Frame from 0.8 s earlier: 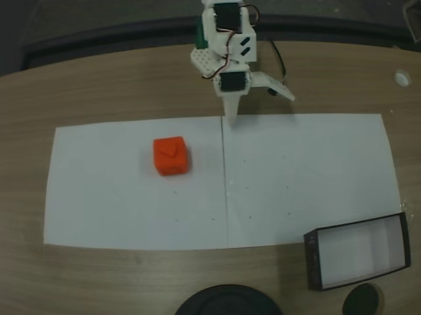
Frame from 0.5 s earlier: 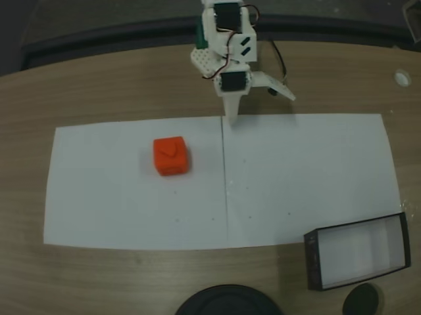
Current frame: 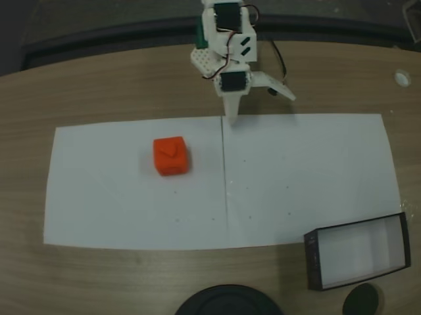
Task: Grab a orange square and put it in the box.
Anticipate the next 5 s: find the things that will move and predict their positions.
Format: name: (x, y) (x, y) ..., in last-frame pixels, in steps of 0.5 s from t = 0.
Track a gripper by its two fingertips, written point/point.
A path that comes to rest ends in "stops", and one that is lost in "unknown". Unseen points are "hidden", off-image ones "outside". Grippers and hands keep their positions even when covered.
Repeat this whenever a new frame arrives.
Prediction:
orange cube: (170, 156) (170, 156) (170, 156) (170, 156) (170, 156) (170, 156) (207, 175) (271, 199) (339, 223) (366, 234) (366, 236)
gripper: (235, 135)/(235, 135) (195, 131)/(195, 130) (186, 96)/(191, 111) (182, 143)/(197, 123) (174, 157)/(194, 126) (168, 168)/(188, 137) (183, 195)/(188, 180) (390, 168)/(371, 169) (387, 229)/(373, 226) (390, 244)/(377, 242) (393, 239)/(374, 231)

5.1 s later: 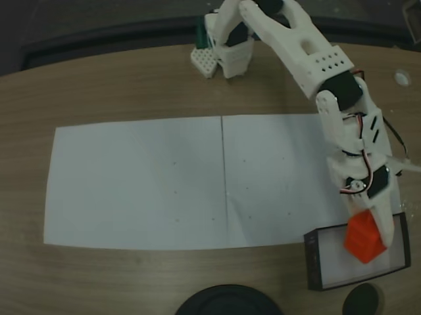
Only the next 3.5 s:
orange cube: (366, 236) (334, 263) (330, 258) stops
gripper: (391, 240)/(372, 232) (390, 236)/(364, 225) (348, 244)/(348, 244) outside outside (196, 26)/(196, 26) (215, 128)/(215, 128) (227, 136)/(227, 136)

